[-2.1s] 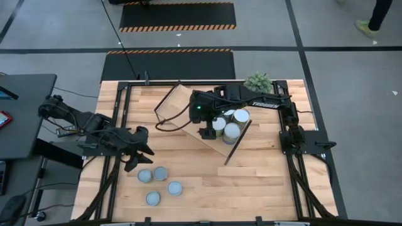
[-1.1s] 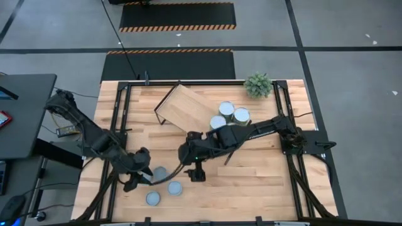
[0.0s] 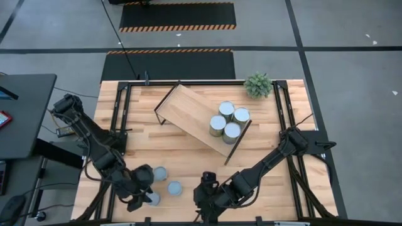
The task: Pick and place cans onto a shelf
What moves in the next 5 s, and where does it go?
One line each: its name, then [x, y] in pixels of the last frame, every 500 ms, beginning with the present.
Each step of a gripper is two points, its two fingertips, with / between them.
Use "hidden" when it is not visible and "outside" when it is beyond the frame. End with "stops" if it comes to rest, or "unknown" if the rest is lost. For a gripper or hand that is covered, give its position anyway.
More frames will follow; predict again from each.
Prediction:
small orange-label can: [160, 174] [160, 174] [160, 174] [160, 174] hidden hidden hidden hidden [169, 164] [187, 138] [195, 126]
robot's left gripper: [151, 194]/[150, 202] [147, 170]/[147, 185] [157, 165]/[159, 180] [162, 166]/[164, 181] [160, 162]/[162, 177] [162, 162]/[163, 177] [159, 162]/[159, 177] [159, 163]/[160, 175] [170, 158]/[173, 170] [184, 131]/[190, 141] [195, 107]/[200, 117]
robot's right gripper: [196, 211]/[197, 189] [190, 200]/[192, 179] [190, 199]/[192, 179] [191, 201]/[193, 180] [191, 202]/[193, 181] [190, 203]/[192, 182] [190, 203]/[192, 182] [198, 198]/[199, 178] [212, 182]/[214, 162] [221, 169]/[225, 149] [225, 161]/[230, 142]

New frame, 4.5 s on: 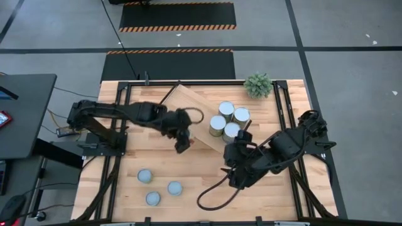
small orange-label can: [187, 138] [195, 126] [202, 113] [207, 106] [208, 109] [208, 110] [210, 110] [213, 109] stops
robot's left gripper: [184, 131]/[190, 141] [195, 107]/[200, 117] [201, 100]/[201, 111] [205, 100]/[204, 112] [209, 102]/[207, 117] [206, 100]/[204, 117] [202, 92]/[201, 109] [200, 89]/[199, 106] [179, 119]/[177, 133] [158, 159]/[157, 173] [147, 177]/[147, 191]
robot's right gripper: [221, 169]/[225, 149] [225, 161]/[230, 142] [220, 149]/[230, 133] [224, 134]/[233, 117] [225, 132]/[233, 114] [225, 132]/[232, 114] [225, 132]/[232, 114] [225, 131]/[232, 113] [222, 130]/[227, 111] [214, 135]/[216, 115] [210, 146]/[209, 126]

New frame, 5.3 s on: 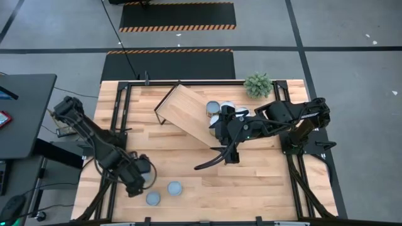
small green-label can: [145, 176] [145, 176] [147, 176] [149, 173] [150, 172] [152, 171] [162, 161] [180, 140] [192, 127] [199, 124] [201, 123]
robot's left gripper: [140, 172]/[142, 185] [132, 173]/[136, 185] [139, 171]/[142, 183] [146, 166]/[150, 178] [147, 163]/[153, 178] [150, 164]/[155, 176] [162, 160]/[166, 170] [182, 134]/[186, 145] [190, 118]/[196, 127] [198, 115]/[201, 126] [199, 115]/[202, 127]
robot's right gripper: [211, 148]/[210, 128] [210, 148]/[210, 128] [209, 144]/[209, 124] [208, 141]/[209, 121] [208, 141]/[209, 121] [208, 141]/[209, 121] [217, 142]/[216, 123] [221, 154]/[219, 134] [233, 172]/[232, 153] [240, 164]/[241, 145] [237, 165]/[239, 145]

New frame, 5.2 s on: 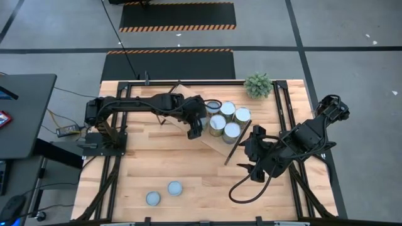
robot's left gripper: [199, 114]/[202, 129] [195, 114]/[198, 129] [195, 106]/[197, 123] [189, 113]/[192, 129] [180, 159]/[178, 178] [167, 178]/[165, 197] [163, 184]/[163, 198] [160, 194]/[160, 204] [160, 188]/[161, 202] [165, 186]/[167, 201] [164, 190]/[168, 203]
robot's right gripper: [237, 165]/[239, 145] [237, 165]/[239, 145] [237, 165]/[239, 145] [237, 165]/[239, 145] [228, 173]/[226, 153] [201, 193]/[200, 173] [186, 204]/[185, 184] [178, 197]/[179, 175] [184, 199]/[186, 179] stops

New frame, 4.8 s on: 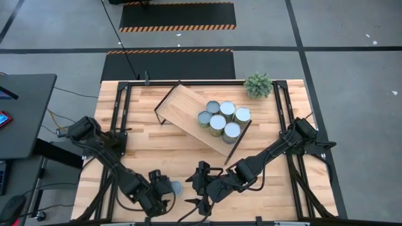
robot's left gripper: [167, 187]/[169, 201] [162, 199]/[163, 213] [165, 200]/[165, 215] [170, 191]/[173, 205] [172, 181]/[179, 191] [174, 175]/[182, 184] [172, 172]/[182, 185] [172, 175]/[181, 188] [166, 182]/[170, 199] [162, 184]/[163, 204] [164, 186]/[166, 205]
robot's right gripper: [185, 200]/[186, 181] [192, 202]/[193, 183] [190, 197]/[191, 178] [181, 199]/[183, 179] [177, 200]/[178, 180] [177, 200]/[178, 180] [177, 200]/[178, 180] [177, 200]/[178, 180] [177, 200]/[178, 180] [173, 195]/[174, 176] [178, 200]/[179, 182]

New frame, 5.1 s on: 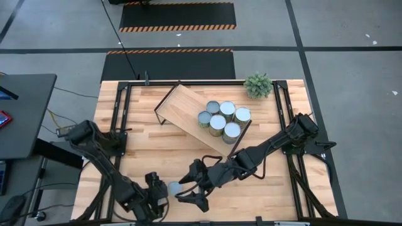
small teal-label can: [175, 188] [176, 189] [177, 189] [180, 182] [181, 164] [183, 146] [188, 114] [194, 96] [198, 95] [199, 99] [200, 101]
robot's left gripper: [164, 185]/[168, 203] [173, 183]/[177, 200] [176, 183]/[180, 198] [178, 182]/[180, 194] [180, 168]/[180, 180] [183, 142]/[183, 153] [188, 109]/[189, 119] [193, 93]/[195, 102] [198, 89]/[199, 99] [199, 94]/[198, 103] [201, 96]/[199, 106]
robot's right gripper: [178, 201]/[179, 183] [181, 208]/[182, 190] [184, 212]/[184, 194] [197, 205]/[198, 187] [210, 195]/[211, 176] [223, 177]/[225, 158] [232, 161]/[235, 144] [234, 153]/[236, 136] [232, 155]/[234, 138] stops

